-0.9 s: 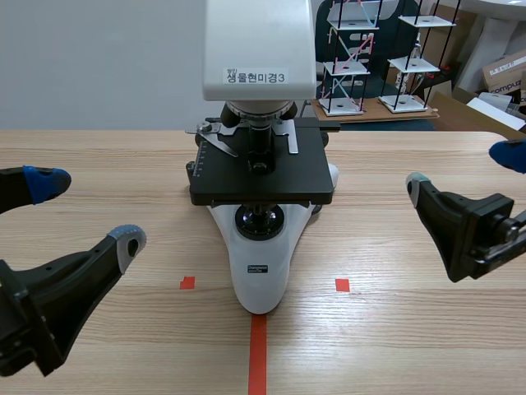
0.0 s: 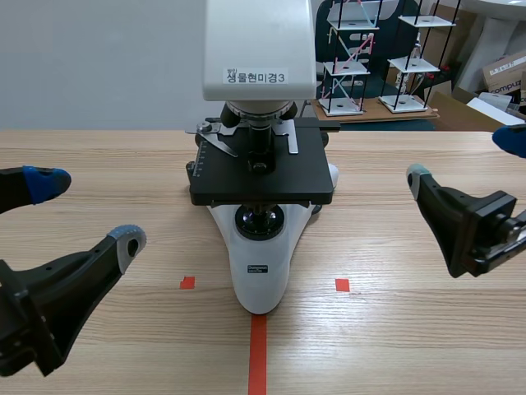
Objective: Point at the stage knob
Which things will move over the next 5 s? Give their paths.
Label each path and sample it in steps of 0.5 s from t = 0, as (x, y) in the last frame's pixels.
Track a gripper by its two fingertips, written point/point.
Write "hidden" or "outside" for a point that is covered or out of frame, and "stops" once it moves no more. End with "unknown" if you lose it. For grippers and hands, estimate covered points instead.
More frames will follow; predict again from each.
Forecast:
robot's right gripper: (428, 173)/(511, 138) (461, 185)/(481, 176) (479, 226)/(479, 226) (470, 230)/(470, 230) (439, 214)/(439, 214) (420, 183)/(420, 183) (378, 160)/(378, 159) (360, 166)/(360, 165) stops

